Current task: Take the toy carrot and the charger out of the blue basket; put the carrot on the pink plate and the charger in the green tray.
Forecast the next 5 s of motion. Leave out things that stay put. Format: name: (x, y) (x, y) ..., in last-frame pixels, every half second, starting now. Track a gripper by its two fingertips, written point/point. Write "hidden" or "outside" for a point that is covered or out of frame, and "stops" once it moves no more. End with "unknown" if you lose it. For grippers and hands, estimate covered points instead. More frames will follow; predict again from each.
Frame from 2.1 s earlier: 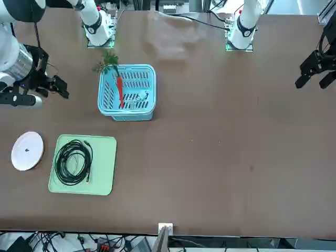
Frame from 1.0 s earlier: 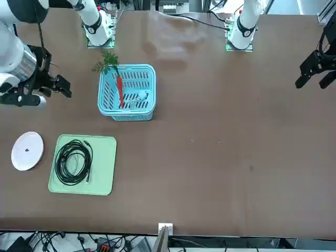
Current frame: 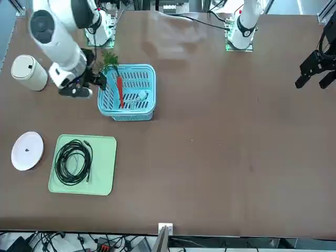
left gripper: (104, 89)/(88, 89) (111, 91)/(96, 90) (117, 91)/(102, 90) (123, 90)/(110, 89) (125, 89)/(112, 88) (128, 88)/(115, 87) (129, 87)/(117, 86) (129, 87)/(118, 86) (128, 88)/(120, 87) (126, 88)/(120, 87) (122, 85)/(117, 84)

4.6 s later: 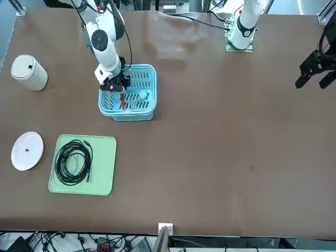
toy carrot: (119, 81) (114, 78) (107, 75) (76, 80) (48, 93) (25, 112) (17, 129) (14, 137) (13, 140) (14, 141) (18, 141)
left gripper: (125, 88)/(120, 87) (121, 84)/(116, 83) (113, 79)/(107, 78) (85, 87)/(78, 86) (57, 99)/(49, 98) (34, 117)/(26, 117) (24, 131)/(16, 132) (21, 139)/(13, 140) (20, 143)/(12, 144) (21, 144)/(13, 145) (23, 144)/(13, 145)

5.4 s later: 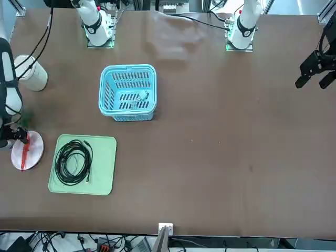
left gripper: (27, 143)/(11, 145) (31, 134)/(14, 136) (35, 125)/(17, 127) (47, 116)/(29, 117) (85, 105)/(69, 105) (122, 94)/(109, 93) (130, 97)/(118, 96) (138, 100)/(126, 99) (140, 101)/(129, 100) (140, 104)/(130, 103) (137, 103)/(132, 103)

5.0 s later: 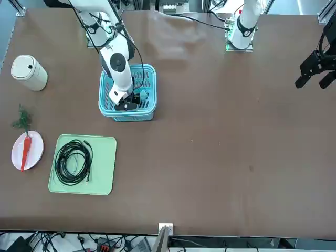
white charger with cable: (139, 98) (138, 98) (134, 97) (127, 94) (122, 93) (103, 93) (79, 105) (79, 127) (87, 145) (95, 144) (102, 143)
left gripper: (137, 103)/(132, 103) (135, 103)/(132, 103) (132, 101)/(129, 100) (126, 95)/(123, 94) (123, 89)/(120, 88) (106, 88)/(102, 88) (80, 101)/(76, 100) (80, 125)/(77, 125) (87, 146)/(83, 146) (90, 148)/(83, 150) (92, 150)/(83, 153)

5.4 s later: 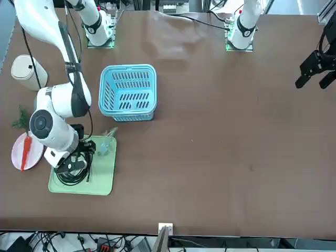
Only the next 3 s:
white charger with cable: (107, 142) (114, 141) stops
left gripper: (94, 152)/(83, 155) (92, 154)/(78, 158) (87, 158)/(71, 161) (67, 140)/(46, 143) (53, 107)/(30, 108) stops

